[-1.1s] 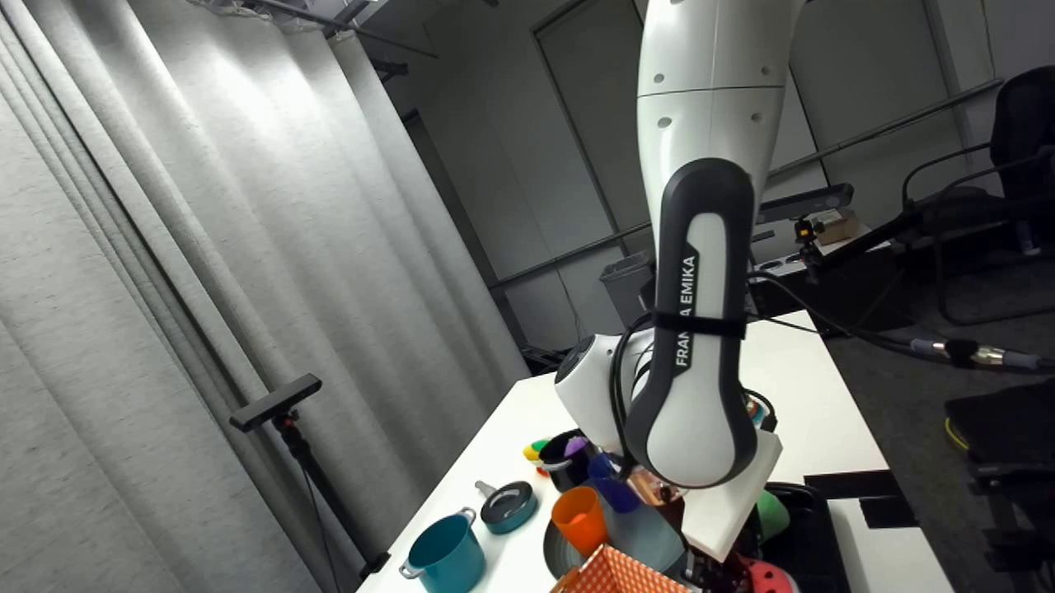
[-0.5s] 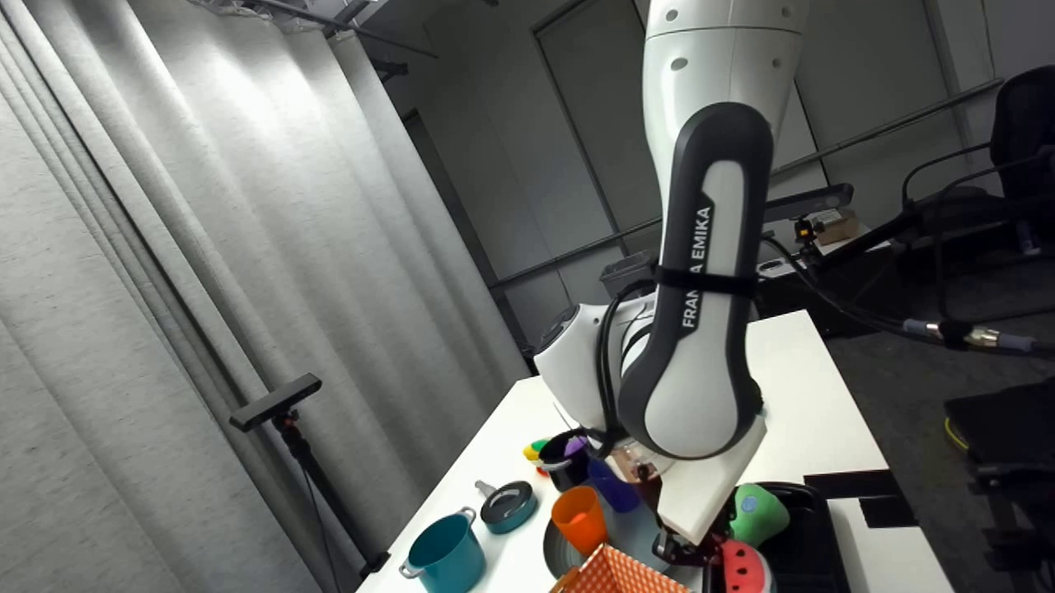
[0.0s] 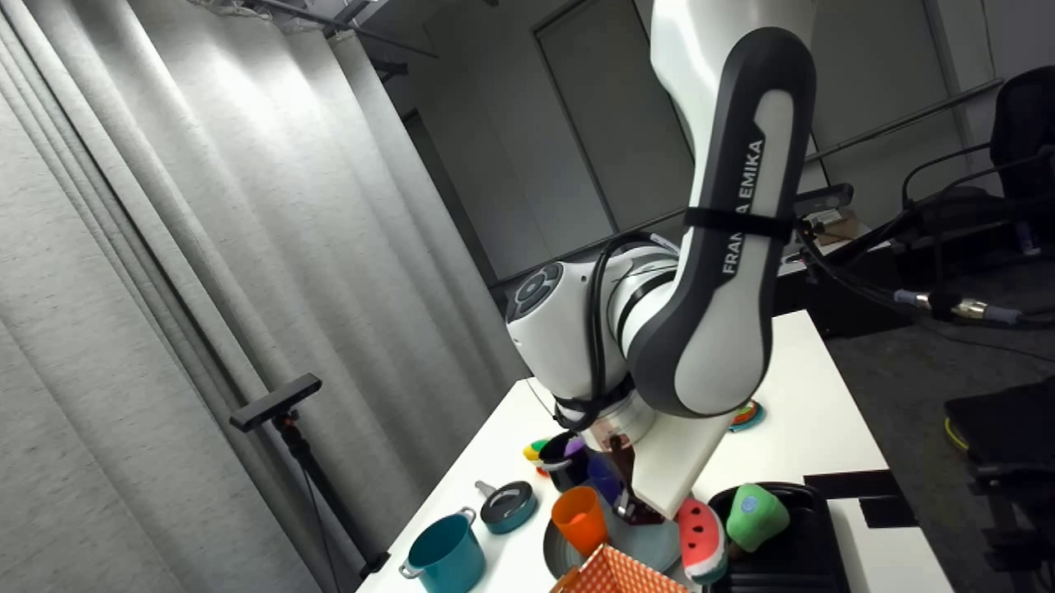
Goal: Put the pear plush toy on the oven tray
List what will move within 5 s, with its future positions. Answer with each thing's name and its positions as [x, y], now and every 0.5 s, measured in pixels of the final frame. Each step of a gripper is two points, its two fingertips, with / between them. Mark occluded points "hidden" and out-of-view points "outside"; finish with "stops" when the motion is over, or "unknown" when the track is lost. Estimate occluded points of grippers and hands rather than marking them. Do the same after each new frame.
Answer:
watermelon slice plush toy: [702, 542] [699, 557] [696, 573] [696, 586] hidden hidden hidden hidden hidden hidden hidden
orange checkered basket: [617, 578] [617, 578] [617, 578] [617, 578] hidden hidden hidden hidden hidden hidden [588, 588]
gripper: [685, 512]/[681, 519] [673, 531]/[670, 539] [663, 552]/[661, 561] [650, 563]/[649, 573] [629, 580]/[629, 591] [617, 591]/outside outside [620, 591]/outside [615, 570]/outside [591, 529]/outside [592, 449]/[570, 521]

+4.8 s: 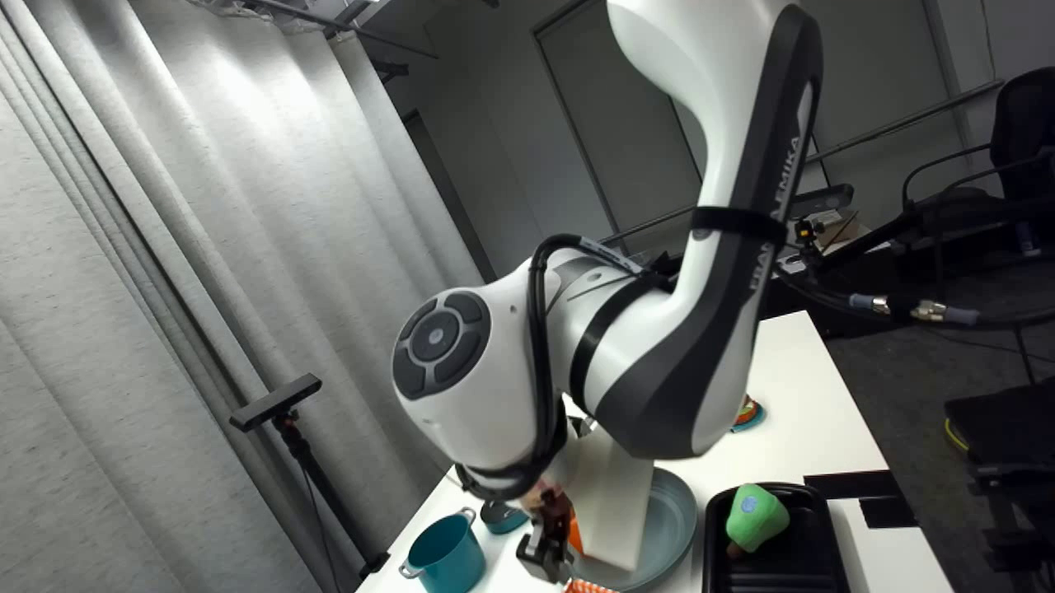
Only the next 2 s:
gripper: [584, 476]/[564, 556] [613, 428]/[588, 493] [641, 413]/[613, 470] stops

